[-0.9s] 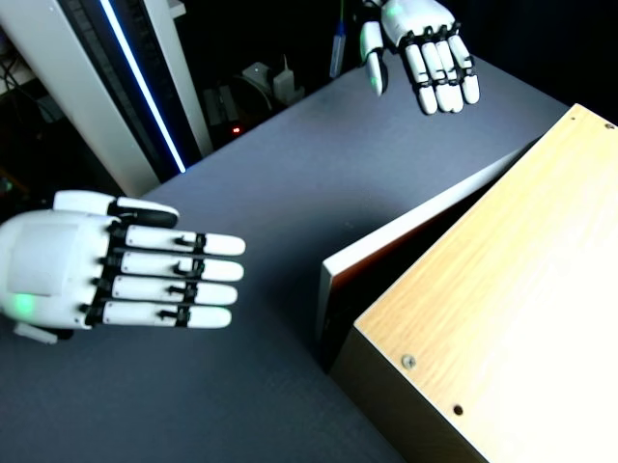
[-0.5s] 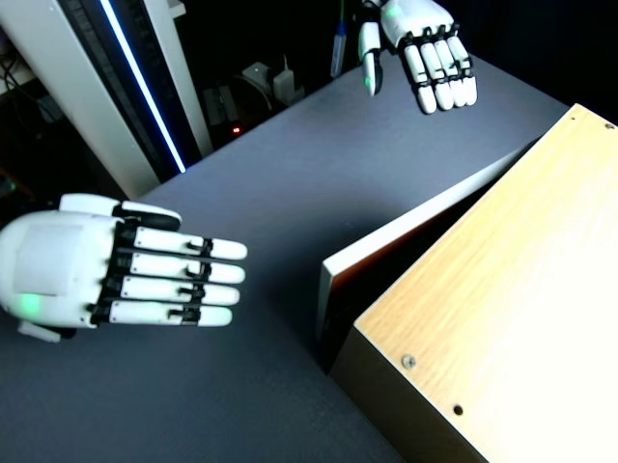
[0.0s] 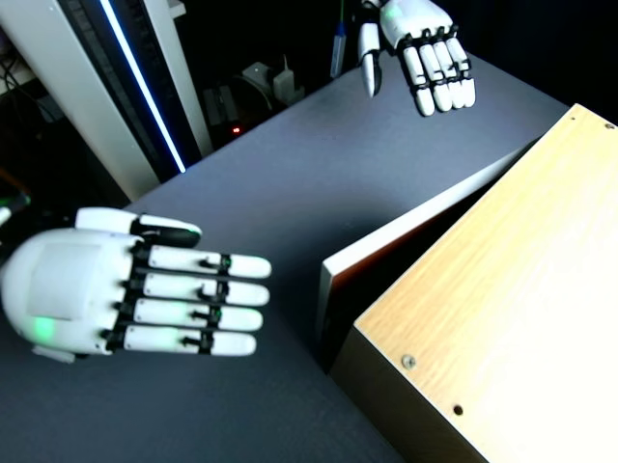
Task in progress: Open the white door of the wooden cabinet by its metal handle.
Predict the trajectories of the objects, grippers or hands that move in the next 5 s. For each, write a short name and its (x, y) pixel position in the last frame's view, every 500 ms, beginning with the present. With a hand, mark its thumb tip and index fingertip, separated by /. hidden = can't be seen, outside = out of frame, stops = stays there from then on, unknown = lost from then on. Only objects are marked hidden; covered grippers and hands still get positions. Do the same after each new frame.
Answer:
white cabinet door with brown inner face: (416, 252) (416, 252) (415, 250) (411, 241) (406, 232) (406, 231) (406, 231) (403, 224) (400, 211) (398, 199) (399, 186)
left robot hand: (200, 233)/(269, 268) (232, 257)/(305, 304) (246, 254)/(320, 303) (235, 236)/(309, 275) (224, 218)/(299, 248) (203, 210)/(279, 245) (215, 229)/(290, 270) (225, 222)/(301, 249) (225, 192)/(302, 215) (223, 171)/(301, 188) (228, 158)/(303, 167)

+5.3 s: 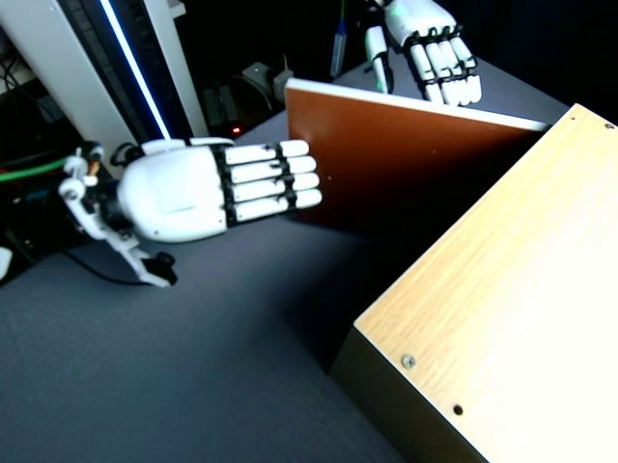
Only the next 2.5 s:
white cabinet door with brown inner face: (402, 176) (410, 160) (419, 150) (422, 147) (426, 144) (428, 143)
left robot hand: (234, 143)/(308, 148) (249, 119)/(324, 113) (269, 95)/(339, 82) (269, 101)/(342, 90) (268, 107)/(344, 98) (267, 110)/(346, 103)
right robot hand: (386, 98)/(437, 111) (380, 85)/(444, 98) (390, 82)/(445, 95) stops

